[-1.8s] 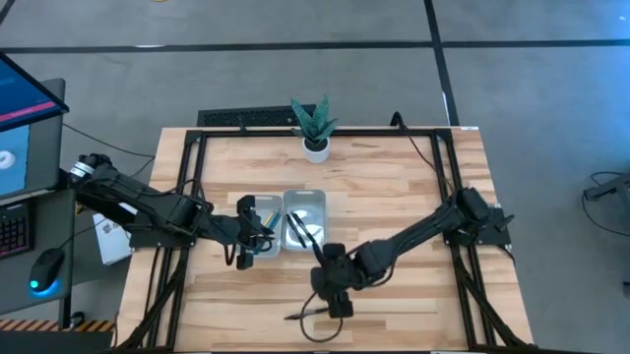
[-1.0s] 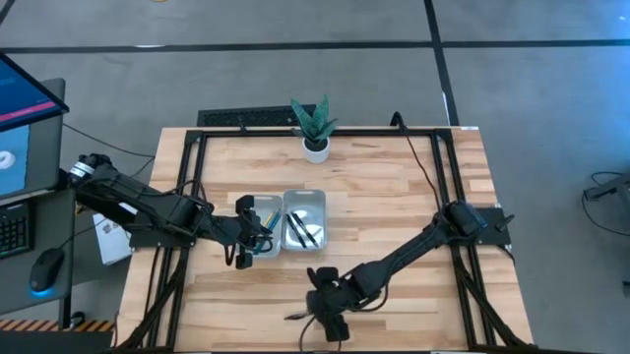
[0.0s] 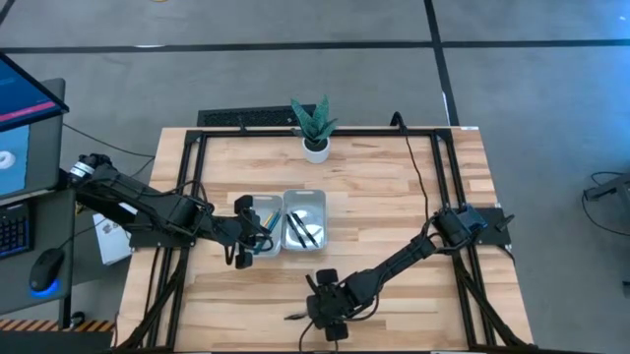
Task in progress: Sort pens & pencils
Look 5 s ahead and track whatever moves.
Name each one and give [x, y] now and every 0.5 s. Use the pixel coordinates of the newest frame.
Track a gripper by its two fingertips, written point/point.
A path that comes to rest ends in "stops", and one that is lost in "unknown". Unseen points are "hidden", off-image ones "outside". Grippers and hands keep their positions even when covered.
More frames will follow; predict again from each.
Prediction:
black pen: [306, 314] [305, 310] [304, 309] [301, 307] [292, 278] hidden hidden hidden hidden [307, 229] [307, 230]
robot's left gripper: [271, 234]/[271, 237] [271, 234]/[271, 237] [271, 232]/[271, 235] [271, 232]/[271, 235] [271, 228]/[271, 232] [262, 224]/[263, 228] [261, 222]/[261, 226] [261, 221]/[261, 225] [261, 221]/[261, 225] [260, 214]/[261, 217] [232, 168]/[234, 171]
robot's right gripper: [322, 315]/[319, 298] [320, 309]/[319, 302] [320, 308]/[319, 304] [316, 310]/[315, 305] [306, 286]/[306, 281] [308, 246]/[310, 242] [312, 224]/[316, 221] [311, 232]/[314, 230] [308, 236]/[316, 229] [307, 209]/[316, 196] [361, 140]/[371, 124]

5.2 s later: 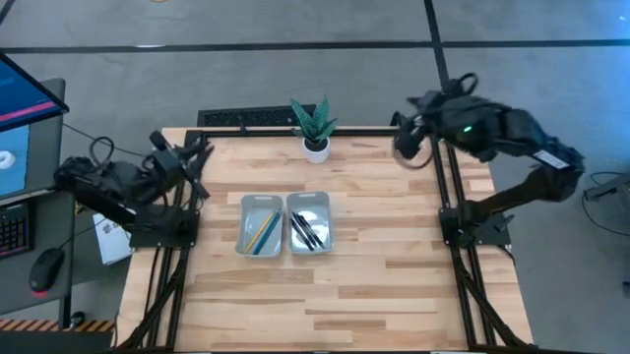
robot's left gripper: [215, 145]/[217, 148] [200, 129]/[203, 131] [200, 144]/[203, 145] [213, 153]/[216, 155] [224, 162]/[226, 164] stops
robot's right gripper: [391, 117]/[404, 102] [412, 117]/[425, 104] [418, 135]/[428, 125] [426, 145]/[435, 136] [416, 151]/[424, 144] [409, 154]/[417, 148] stops

